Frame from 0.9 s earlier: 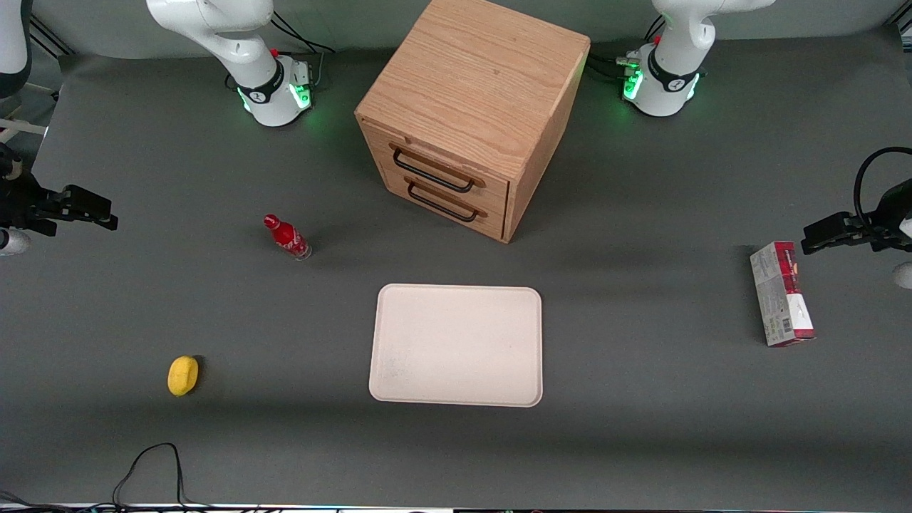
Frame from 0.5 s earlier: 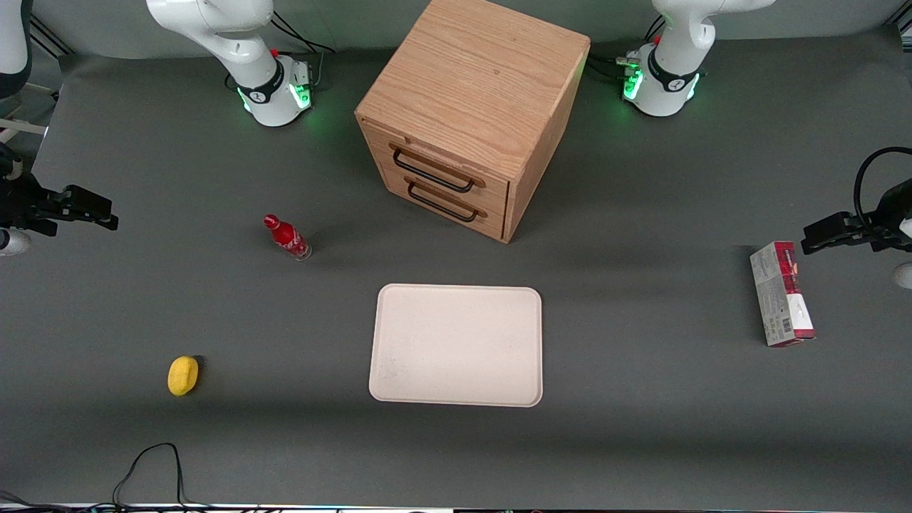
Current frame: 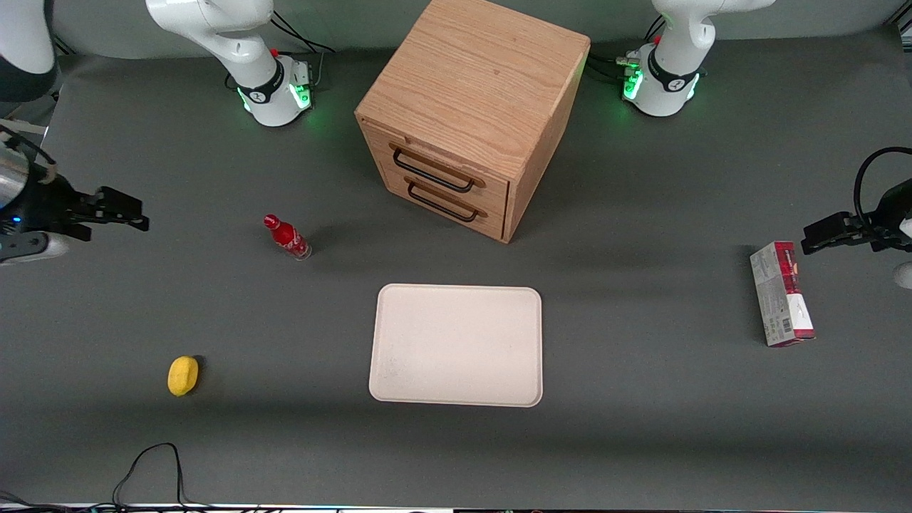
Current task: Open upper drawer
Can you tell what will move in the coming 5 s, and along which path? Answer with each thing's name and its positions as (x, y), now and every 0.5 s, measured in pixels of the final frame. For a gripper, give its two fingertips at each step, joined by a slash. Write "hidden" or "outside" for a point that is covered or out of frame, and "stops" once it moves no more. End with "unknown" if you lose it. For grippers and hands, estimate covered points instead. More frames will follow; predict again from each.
gripper: (94, 236)/(147, 226) (202, 237)/(252, 215) (320, 217)/(362, 185) (379, 194)/(414, 158) (401, 180)/(430, 140) (401, 180)/(427, 139) (404, 194)/(429, 155) (406, 202)/(430, 165) (405, 209)/(429, 172) (406, 213)/(430, 176) (402, 223)/(426, 187)

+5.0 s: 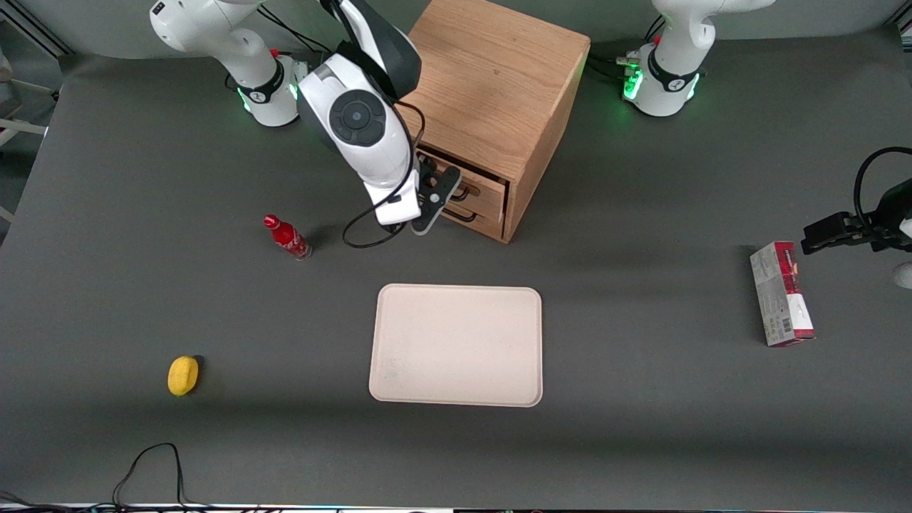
upper wooden drawer with black handle: (460, 117) (449, 138) (439, 155) (428, 175) (418, 194) (410, 207) (407, 214) stops
gripper: (402, 223)/(426, 187) (387, 243)/(412, 206) (385, 266)/(412, 230) (369, 283)/(397, 247) (351, 302)/(381, 266) (339, 313)/(371, 278) (330, 323)/(362, 289) (318, 321)/(353, 284) (251, 312)/(296, 274) (151, 279)/(208, 255) (92, 263)/(149, 249)

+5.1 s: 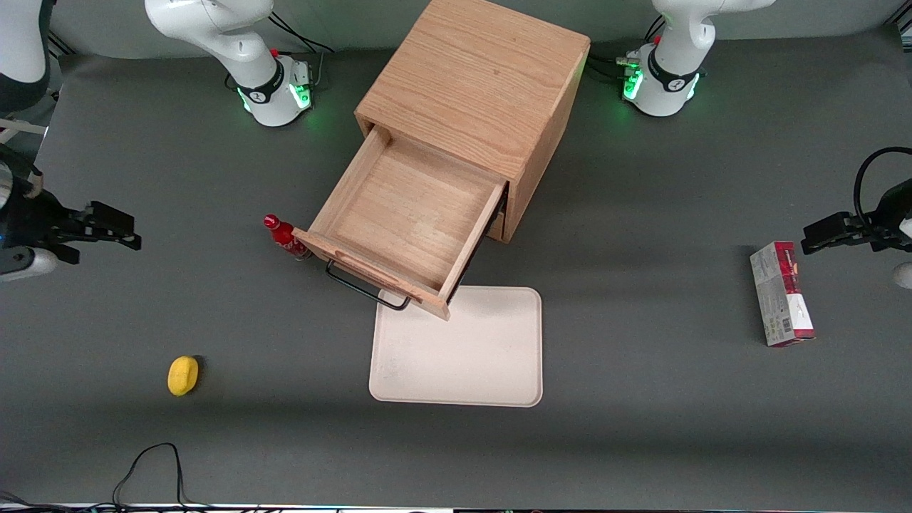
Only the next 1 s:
gripper: (83, 259)/(140, 246) (65, 242)/(121, 233) (62, 242)/(118, 234)

